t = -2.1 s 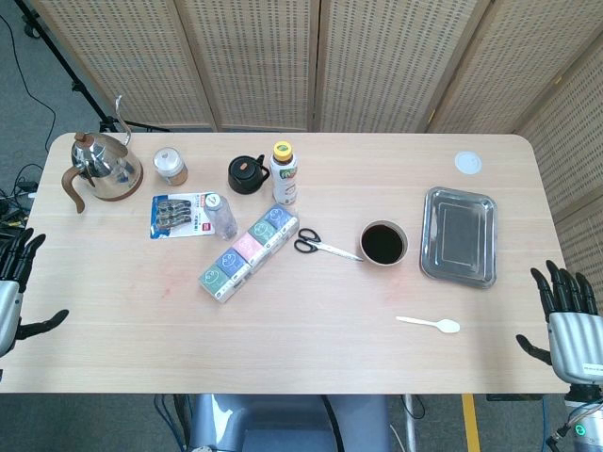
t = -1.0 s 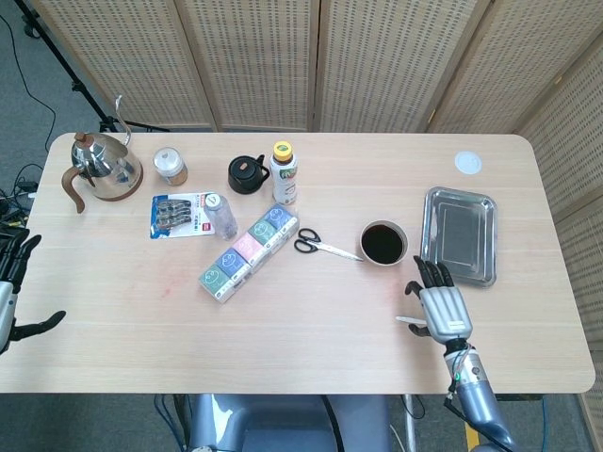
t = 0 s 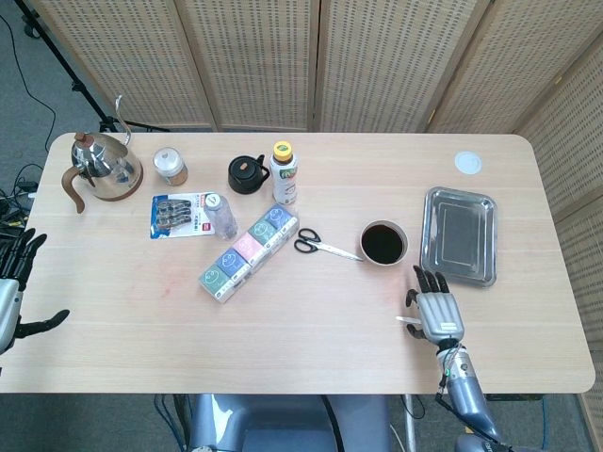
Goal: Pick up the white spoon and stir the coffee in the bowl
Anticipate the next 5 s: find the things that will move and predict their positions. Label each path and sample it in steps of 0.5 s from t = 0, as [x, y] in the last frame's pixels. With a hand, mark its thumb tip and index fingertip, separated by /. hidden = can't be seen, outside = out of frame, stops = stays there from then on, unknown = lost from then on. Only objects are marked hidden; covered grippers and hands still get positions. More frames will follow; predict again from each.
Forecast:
white plastic spoon: [432, 324] [432, 324] [432, 324] [432, 324] [431, 320] [429, 315] [424, 304] [412, 272] [383, 241] [367, 234] [374, 234]
right robot hand: [408, 325]/[408, 305] [405, 322]/[403, 309] [402, 323]/[401, 311] [403, 324]/[401, 313] [405, 323]/[403, 315] [406, 321]/[404, 315] [403, 310]/[402, 304] [394, 278]/[394, 271] [365, 245]/[365, 237] [354, 232]/[354, 223] [361, 232]/[361, 224]

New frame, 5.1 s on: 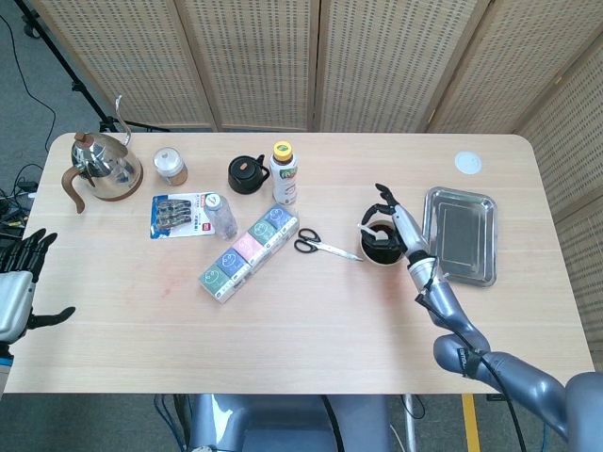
white plastic spoon: [375, 234] [370, 237] [376, 233] [382, 241] [377, 245] [379, 235] [385, 240] [382, 243] [381, 239] [392, 237] [390, 247]
left robot hand: [74, 309]/[56, 234] [76, 309]/[59, 234] [77, 308]/[61, 234] [80, 310]/[64, 236] [79, 310]/[63, 236] [79, 310]/[63, 236] [84, 312]/[70, 239] stops
right robot hand: [363, 232]/[363, 224] [360, 234]/[360, 228] [366, 232]/[367, 224] [371, 239]/[373, 231] [366, 243]/[367, 236] [371, 234]/[372, 226] [378, 239]/[380, 231] [374, 242]/[375, 234] [373, 238]/[374, 230] [386, 235]/[388, 228] [384, 245]/[385, 238]

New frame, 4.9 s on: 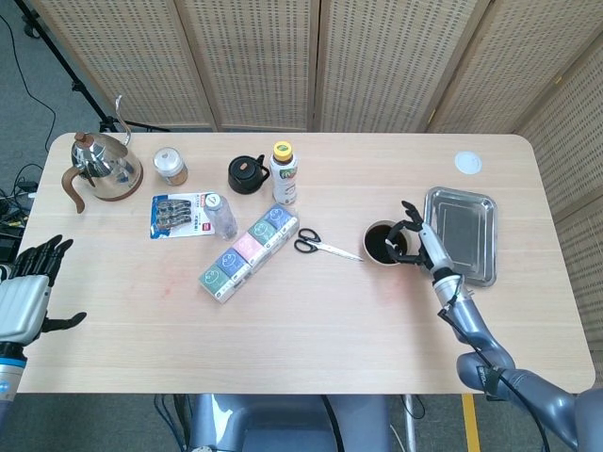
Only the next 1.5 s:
white plastic spoon: [394, 247] [373, 249] [384, 239] [385, 247]
right robot hand: [388, 245]/[389, 237] [366, 247]/[367, 239] [379, 238]/[380, 231] [381, 249]/[383, 233]

